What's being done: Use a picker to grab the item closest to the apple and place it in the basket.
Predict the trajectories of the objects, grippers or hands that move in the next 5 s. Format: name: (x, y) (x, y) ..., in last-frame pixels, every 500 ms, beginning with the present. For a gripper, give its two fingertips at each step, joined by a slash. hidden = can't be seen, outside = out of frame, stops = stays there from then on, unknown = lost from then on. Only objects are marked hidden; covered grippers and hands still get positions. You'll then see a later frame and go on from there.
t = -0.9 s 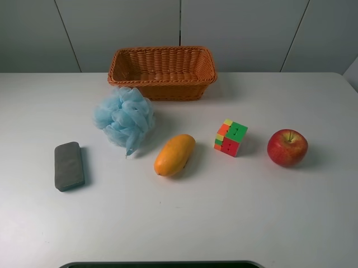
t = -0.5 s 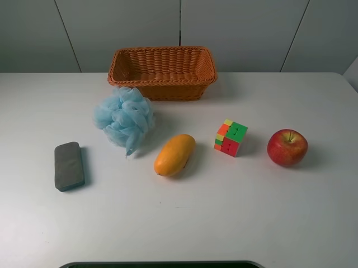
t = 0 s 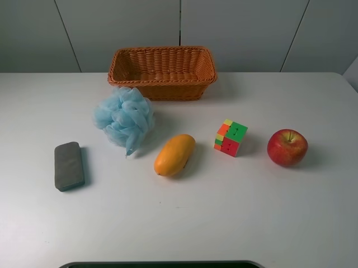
multicolored Rubik's cube: (230, 138) (230, 138) (230, 138) (230, 138) (230, 138) (230, 138) (230, 138) (231, 136) (236, 103) (222, 59) (197, 41)
black robot gripper: outside (309, 111)/(356, 118) (255, 121)/(291, 117) (235, 135)/(260, 129) (226, 146)/(245, 139) (224, 155)/(241, 148) (224, 152)/(240, 145) (226, 149)/(243, 140) (227, 115)/(247, 103) (212, 70)/(231, 57) (186, 49)/(204, 39)

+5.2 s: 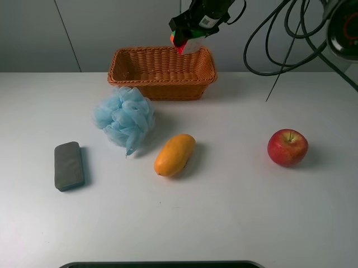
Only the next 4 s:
multicolored Rubik's cube: (188, 39) (183, 49) (168, 60) (147, 71) stops
black robot gripper: (176, 46)/(194, 37) (172, 57)/(190, 51) (169, 62)/(191, 56) (169, 60)/(198, 55) (187, 42)/(220, 33) (231, 36)/(271, 24) (304, 70)/(356, 59) outside outside

